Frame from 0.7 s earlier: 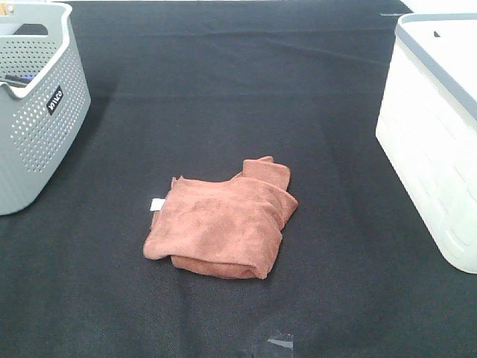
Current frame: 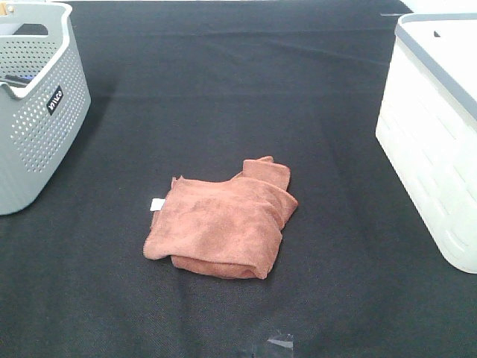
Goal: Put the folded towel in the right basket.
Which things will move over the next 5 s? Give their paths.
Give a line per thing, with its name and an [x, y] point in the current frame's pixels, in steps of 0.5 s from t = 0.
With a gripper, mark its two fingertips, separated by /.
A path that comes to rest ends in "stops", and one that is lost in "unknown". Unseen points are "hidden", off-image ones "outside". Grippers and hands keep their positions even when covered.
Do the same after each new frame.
black robot gripper: outside outside outside outside outside outside outside [440, 110]/[476, 138] [342, 146]/[392, 171] [241, 184]/[304, 206] [226, 197]/[287, 221]

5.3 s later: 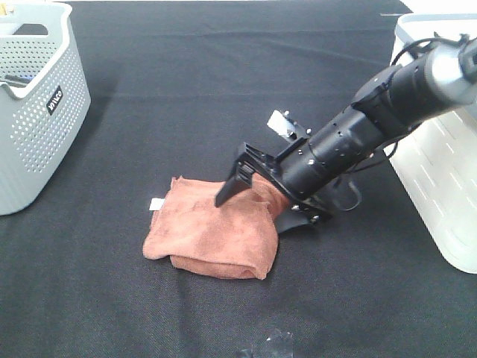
folded salmon towel: [219, 223] [205, 224] [221, 125] [376, 3] hidden [474, 84] hidden hidden hidden hidden hidden
black robot gripper: [217, 205]/[277, 230] [200, 221]/[223, 226] [215, 107]/[230, 114] outside outside outside outside outside outside outside outside

